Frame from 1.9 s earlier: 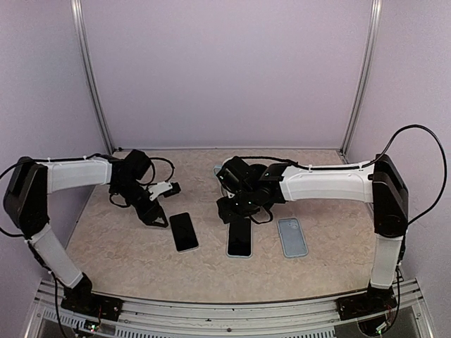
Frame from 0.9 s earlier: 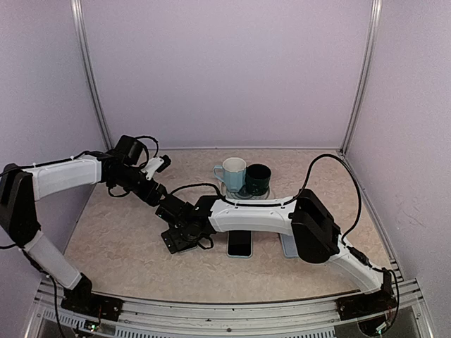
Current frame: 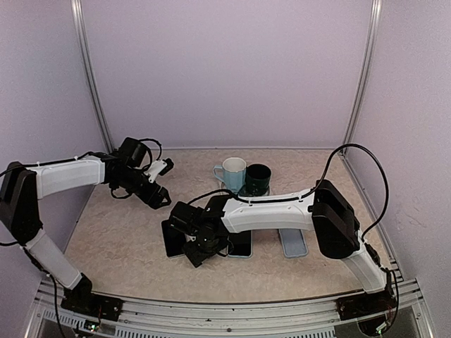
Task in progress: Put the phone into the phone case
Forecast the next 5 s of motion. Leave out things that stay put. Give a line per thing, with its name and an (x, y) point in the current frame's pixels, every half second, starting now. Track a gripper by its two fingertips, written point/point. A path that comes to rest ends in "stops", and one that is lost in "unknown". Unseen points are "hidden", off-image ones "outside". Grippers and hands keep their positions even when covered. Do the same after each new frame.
bare black phone: (174, 238) (174, 238) (179, 246) (192, 260) (192, 261) (192, 261) (192, 261) (192, 261) (194, 260) (198, 260) (204, 255)
robot's left gripper: (156, 192)/(170, 203) (158, 213)/(167, 221) (164, 228)/(170, 233) (169, 247)/(173, 252) (154, 195)/(166, 204) (135, 189)/(151, 199) (141, 189)/(158, 202) (149, 190)/(164, 205) (149, 190)/(165, 205) (158, 198)/(172, 211) (165, 204)/(178, 214)
robot's right gripper: (194, 261)/(211, 250) (194, 261)/(212, 249) (196, 261)/(221, 245) (195, 251)/(222, 235) (173, 224)/(200, 207) (167, 253)/(192, 234) (176, 272)/(200, 255) (181, 270)/(206, 254) (184, 265)/(202, 254) (188, 264)/(206, 253) (192, 259)/(211, 248)

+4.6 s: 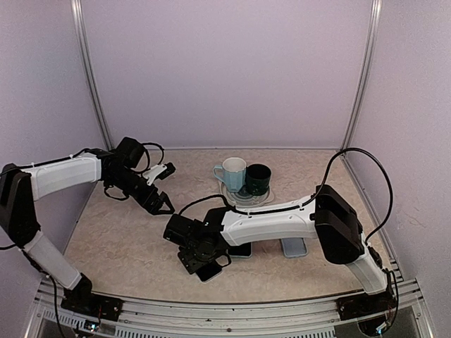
bare black phone: (199, 260) (206, 254) (217, 227) (281, 227) (296, 224) (290, 229) (285, 236) (279, 249) (277, 252) stops
light blue phone case: (292, 237) (292, 237) (292, 237) (292, 237) (292, 237) (289, 239) (285, 246) (280, 258) stops
robot's left gripper: (159, 200)/(173, 212) (166, 202)/(179, 211) (167, 196)/(181, 206) (174, 190)/(187, 200) (180, 192)/(193, 204) (179, 192)/(192, 204) (179, 192)/(192, 204) (179, 192)/(192, 204) (188, 193)/(200, 207) (232, 192)/(240, 209) (266, 217)/(272, 227)
robot's right gripper: (190, 264)/(208, 253) (193, 257)/(212, 246) (198, 237)/(219, 228) (269, 225)/(290, 222) (285, 223)/(305, 221) (280, 226)/(300, 224) (274, 235)/(293, 233) (268, 249)/(288, 246) (260, 255)/(288, 250) (274, 247)/(289, 247) (291, 275)/(299, 275)

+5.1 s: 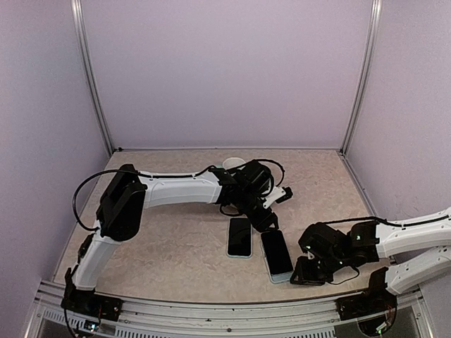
bare black phone: (277, 252) (275, 251) (275, 251) (275, 252) (275, 258) (276, 258) (276, 258) (276, 258) (275, 258) (270, 261) (270, 261)
robot's left gripper: (269, 219)/(276, 229) (271, 225)/(278, 234) (268, 232)/(275, 241) (267, 233)/(273, 242) (267, 238)/(273, 249) (266, 238)/(274, 251) (269, 225)/(278, 239) (257, 239)/(262, 248) (257, 251)/(260, 258) (255, 246)/(258, 254) (251, 238)/(255, 244)
robot's right gripper: (291, 281)/(298, 281) (282, 283)/(286, 283) (284, 280)/(289, 281) (283, 280)/(288, 281) (282, 280)/(288, 281) (281, 278)/(292, 279) (285, 257)/(301, 259) (283, 249)/(291, 250) (282, 256)/(285, 257) (279, 263)/(291, 265) (273, 235)/(279, 235)

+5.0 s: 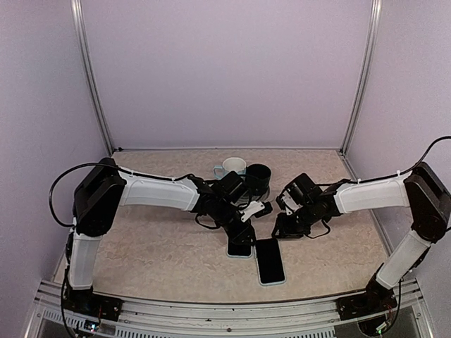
robot's left gripper: (251, 238)/(255, 244) (255, 245)/(259, 251) (255, 246)/(259, 253) (255, 247)/(259, 253) (254, 247)/(258, 253) (254, 247)/(259, 253) (254, 247)/(259, 253) (254, 247)/(259, 254) (254, 247)/(259, 254) (254, 248)/(258, 254) (253, 247)/(256, 251)
robot's right gripper: (273, 235)/(279, 235) (273, 239)/(275, 239) (274, 240)/(275, 241) (265, 245)/(267, 245) (274, 242)/(275, 242) (268, 251)/(268, 251) (276, 245)/(288, 245) (273, 248)/(278, 248) (276, 250)/(276, 250) (275, 248)/(275, 248) (275, 245)/(275, 245)

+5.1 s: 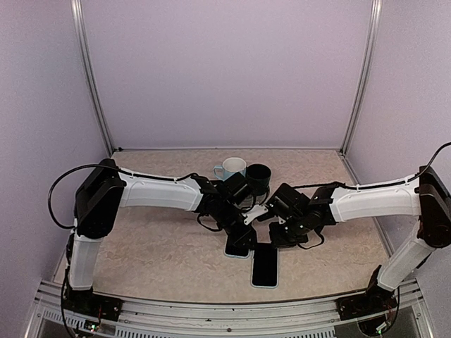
bare black phone: (265, 264) (265, 264) (265, 264) (265, 264) (265, 264) (272, 247) (274, 240) stops
light blue phone case: (265, 265) (265, 265) (265, 265) (265, 265) (265, 265) (272, 248) (274, 241) stops
robot's left gripper: (253, 244)/(256, 247) (244, 216)/(247, 219) (239, 212)/(242, 215) (238, 203)/(243, 207) (238, 202)/(244, 207) (236, 201)/(242, 206) (234, 198)/(240, 203) (208, 174)/(214, 180) (173, 179)/(180, 183) (172, 180)/(179, 184) (150, 165)/(159, 169)
robot's right gripper: (275, 244)/(275, 244) (267, 247)/(267, 247) (255, 245)/(271, 242) (250, 259)/(280, 252) (252, 267)/(276, 264) (262, 244)/(284, 243) (260, 239)/(288, 236) (227, 221)/(250, 216) (215, 237)/(224, 234) (214, 242)/(225, 239) (256, 163)/(281, 164)

